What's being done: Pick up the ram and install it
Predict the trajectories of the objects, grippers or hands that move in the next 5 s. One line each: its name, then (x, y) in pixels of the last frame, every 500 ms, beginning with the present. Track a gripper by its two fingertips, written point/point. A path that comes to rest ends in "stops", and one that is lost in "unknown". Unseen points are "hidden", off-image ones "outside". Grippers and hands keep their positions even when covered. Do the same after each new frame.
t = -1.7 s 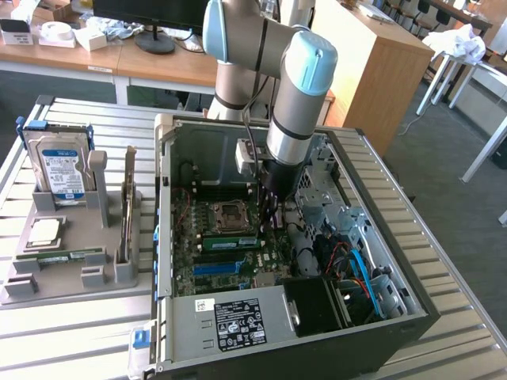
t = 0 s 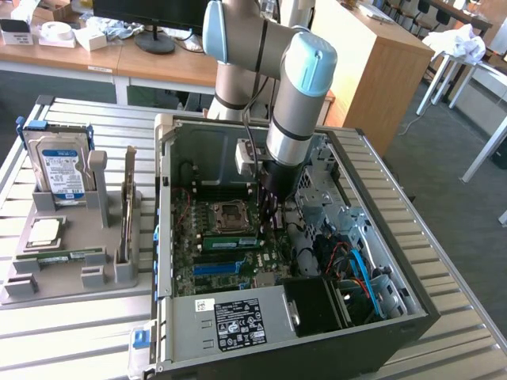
black robot gripper: (260, 239)/(260, 236) (260, 237)/(260, 234) (262, 234)/(262, 231) (264, 230)/(264, 227) (261, 230)/(261, 227) (259, 230)/(259, 227) (255, 230)/(255, 227) (249, 230)/(249, 226) (243, 230)/(243, 226) (237, 230)/(237, 226) (232, 230)/(232, 226)

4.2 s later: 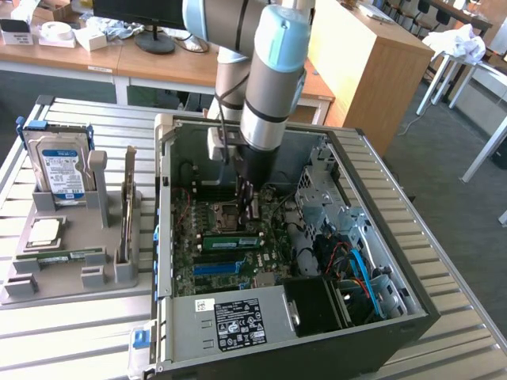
black robot gripper: (240, 230)/(240, 226) (235, 230)/(235, 226) (230, 230)/(230, 226) (226, 230)/(226, 226) (224, 230)/(224, 226) (223, 230)/(223, 227) (223, 230)/(223, 227) (222, 231)/(222, 228) stops

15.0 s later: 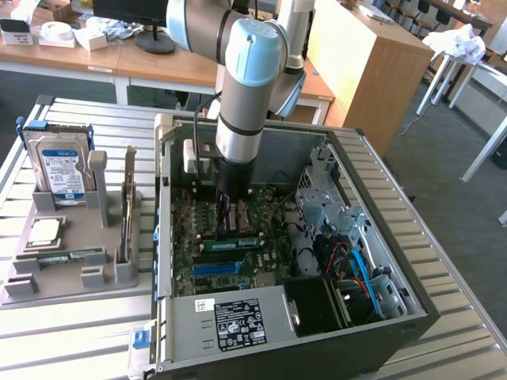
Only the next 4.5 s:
black robot gripper: (221, 241)/(221, 237) (221, 236)/(221, 233) (222, 231)/(222, 227) (224, 224)/(224, 221) (225, 218)/(225, 215) (226, 211)/(226, 208) (227, 205)/(227, 202) (227, 198)/(227, 195) (228, 193)/(228, 190) (229, 188)/(229, 185)

